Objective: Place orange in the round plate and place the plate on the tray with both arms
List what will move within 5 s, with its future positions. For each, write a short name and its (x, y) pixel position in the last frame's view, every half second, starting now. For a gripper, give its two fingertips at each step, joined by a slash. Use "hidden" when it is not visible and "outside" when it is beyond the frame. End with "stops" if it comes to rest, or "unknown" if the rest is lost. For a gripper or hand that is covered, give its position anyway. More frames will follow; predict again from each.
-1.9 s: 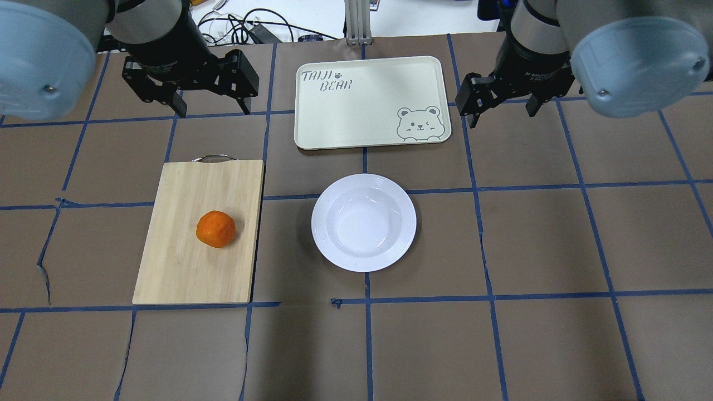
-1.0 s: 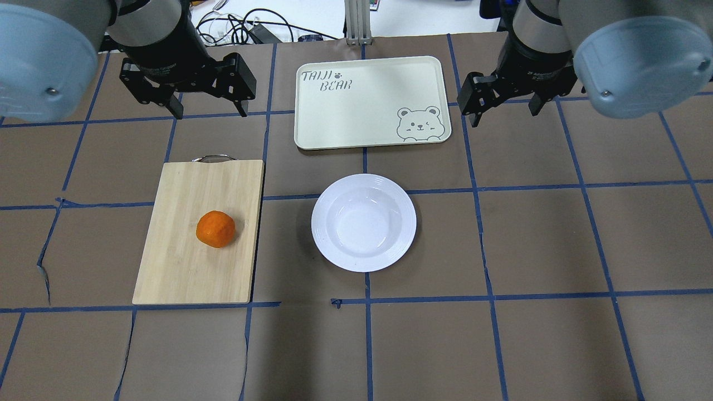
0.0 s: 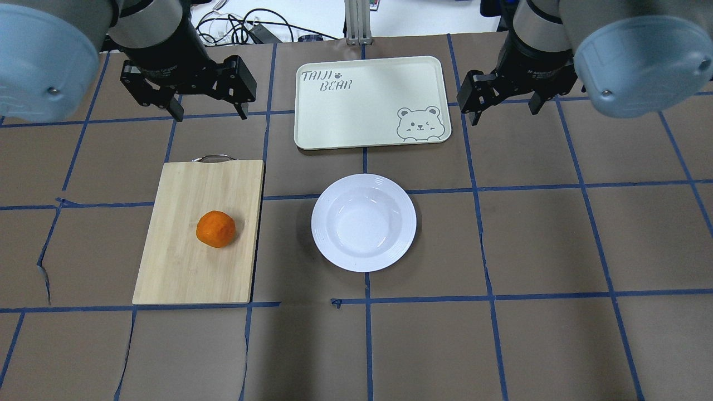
orange: (216, 229) (216, 229) (216, 229) (216, 229) (216, 229) (222, 225) (233, 216) (244, 207) (278, 208) (320, 213) (352, 214)
robot's left gripper: (183, 116)/(242, 113) (184, 118)/(243, 116) (199, 158)/(252, 158) (194, 206)/(240, 214) (198, 211)/(237, 225) (201, 220)/(235, 234) (203, 221)/(233, 231) (233, 202)/(266, 203) (290, 209)/(323, 202) (329, 217)/(359, 205) (334, 218)/(369, 203)

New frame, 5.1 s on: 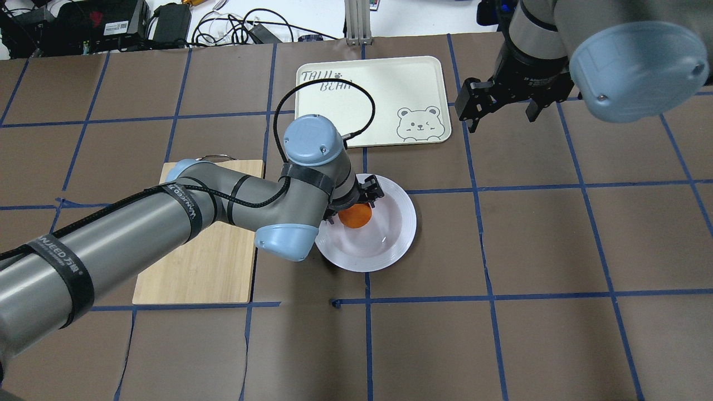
orange: (354, 212) (354, 212) (353, 212) (353, 212) (353, 212) (353, 212) (353, 211) (355, 211) (357, 210) (354, 196) (350, 161)
white round plate: (364, 223) (364, 223) (364, 223) (364, 223) (364, 223) (364, 223) (365, 223) (366, 222) (368, 221) (366, 207) (363, 174)
robot's left gripper: (332, 215)/(370, 200) (324, 191)/(366, 178) (297, 168)/(350, 161) (257, 162)/(314, 159) (186, 137)/(244, 138) (156, 105)/(217, 104) (165, 109)/(226, 105) (166, 107)/(225, 103) (167, 107)/(227, 104) (166, 108)/(226, 105) (170, 127)/(229, 124)
robot's right gripper: (473, 126)/(528, 116) (484, 111)/(537, 110) (461, 128)/(504, 140) (423, 177)/(456, 192) (392, 195)/(424, 209) (389, 204)/(419, 218) (383, 212)/(412, 224) (380, 220)/(401, 227) (392, 222)/(399, 224) (394, 208)/(398, 209) (394, 185)/(396, 186)

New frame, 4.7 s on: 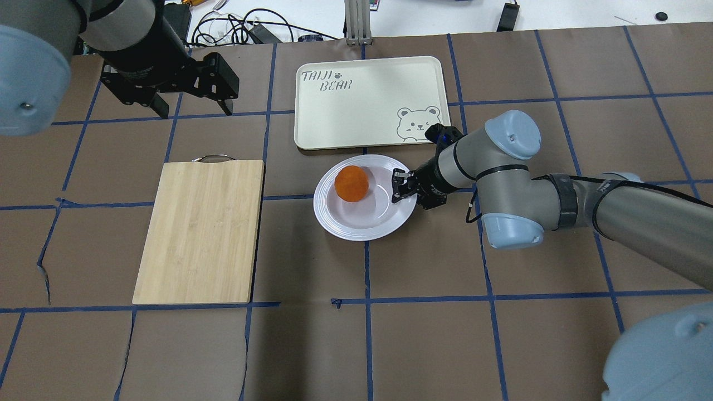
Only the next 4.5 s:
orange: (351, 184) (349, 143) (350, 105) (352, 80) (350, 91) (355, 91) (359, 91) stops
white round plate: (364, 197) (363, 155) (362, 115) (363, 88) (366, 96) stops
robot's left gripper: (169, 113)/(228, 110) (167, 139)/(227, 136) (164, 146)/(224, 143) stops
robot's right gripper: (394, 198)/(396, 199) (393, 166)/(395, 167) (391, 106)/(394, 107) (391, 89)/(393, 90) (395, 95)/(400, 97) (412, 69)/(433, 79) (446, 67)/(479, 74) (479, 96)/(536, 94) (485, 105)/(544, 99) (486, 96)/(544, 88)

